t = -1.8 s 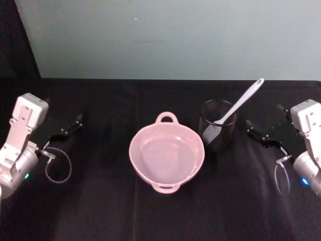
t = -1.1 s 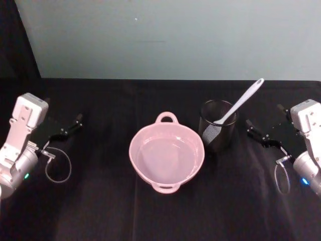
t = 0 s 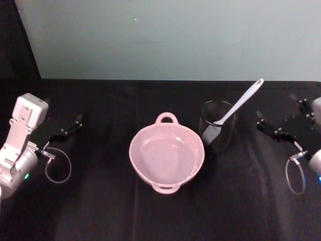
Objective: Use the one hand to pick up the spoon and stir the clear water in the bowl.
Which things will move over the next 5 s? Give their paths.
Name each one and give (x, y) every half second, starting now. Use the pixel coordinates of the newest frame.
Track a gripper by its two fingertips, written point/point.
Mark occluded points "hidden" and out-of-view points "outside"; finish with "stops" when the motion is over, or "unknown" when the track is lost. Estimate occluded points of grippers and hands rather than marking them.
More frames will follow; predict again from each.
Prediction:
white spatula spoon: (231, 112) (231, 112) (231, 112) (231, 112) (231, 112) (231, 112) (231, 112) (231, 111) (243, 83) (231, 60) (194, 86)
robot's right gripper: (258, 114)/(289, 98) (255, 103)/(280, 104) (247, 93)/(267, 102) (238, 84)/(257, 94) (235, 83)/(255, 92) (237, 84)/(252, 90) (243, 87)/(248, 89) (245, 86)/(248, 88) (256, 57)/(260, 58) (241, 28)/(244, 28) (188, 57)/(192, 54)

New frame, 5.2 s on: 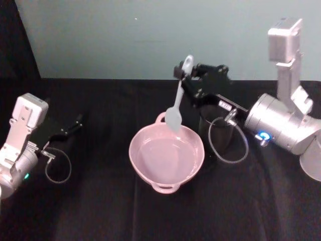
white spatula spoon: (179, 96) (166, 123) (166, 127) (166, 126) (165, 126) (164, 136) (151, 141) (152, 127) (169, 123) (169, 137) (149, 144)
robot's right gripper: (175, 72)/(179, 69) (161, 100)/(164, 96) (159, 104)/(163, 101) (159, 104)/(163, 100) (159, 103)/(162, 99) (159, 117)/(162, 113) (144, 120)/(147, 117) (144, 105)/(147, 102) (162, 103)/(165, 99) (162, 118)/(166, 114) (141, 123)/(144, 119)

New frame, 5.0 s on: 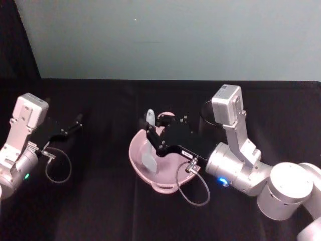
white spatula spoon: (149, 144) (160, 128) (177, 129) (170, 143) (170, 136) (170, 130) (171, 126) (170, 138) (151, 144) (156, 128) (177, 123)
robot's right gripper: (141, 123)/(144, 119) (154, 106)/(158, 103) (174, 106)/(178, 103) (158, 126)/(162, 122) (138, 123)/(142, 119) (146, 107)/(149, 104) (167, 103)/(171, 100) (164, 120)/(168, 116) (140, 122)/(143, 118) (149, 106)/(153, 103) (171, 101)/(175, 98)

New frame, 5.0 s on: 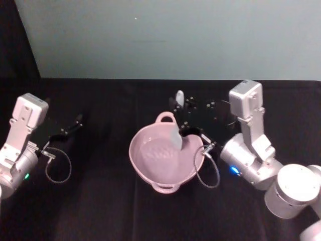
white spatula spoon: (177, 123) (177, 136) (151, 147) (155, 128) (179, 123) (171, 140) (172, 127) (192, 111) (221, 93) (234, 82) (234, 84)
robot's right gripper: (171, 101)/(175, 98) (172, 113)/(176, 110) (144, 124)/(148, 121) (149, 106)/(153, 103) (173, 101)/(177, 98) (168, 118)/(172, 115) (167, 104)/(171, 101) (191, 81)/(196, 78) (228, 60)/(233, 59) (242, 50)/(247, 50) (243, 56)/(247, 56)

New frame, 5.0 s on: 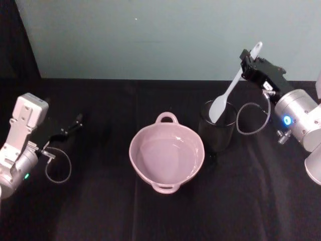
white spatula spoon: (234, 84) (235, 94) (235, 104) (234, 110) (233, 110) (232, 111) (233, 112) (234, 113) (235, 115) stops
robot's right gripper: (243, 56)/(247, 56) (245, 69)/(249, 70) (248, 80)/(251, 81) (246, 83)/(249, 85) (244, 85)/(247, 86) (241, 83)/(249, 86) (235, 81)/(254, 87) (230, 84)/(254, 90) (234, 96)/(262, 98) (246, 96)/(275, 99) (253, 101)/(284, 101)

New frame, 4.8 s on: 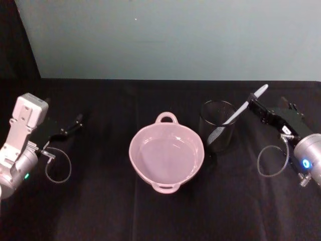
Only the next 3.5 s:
robot's right gripper: (250, 98)/(280, 100) (259, 106)/(291, 105) (267, 118)/(300, 117) (269, 124)/(301, 124) stops

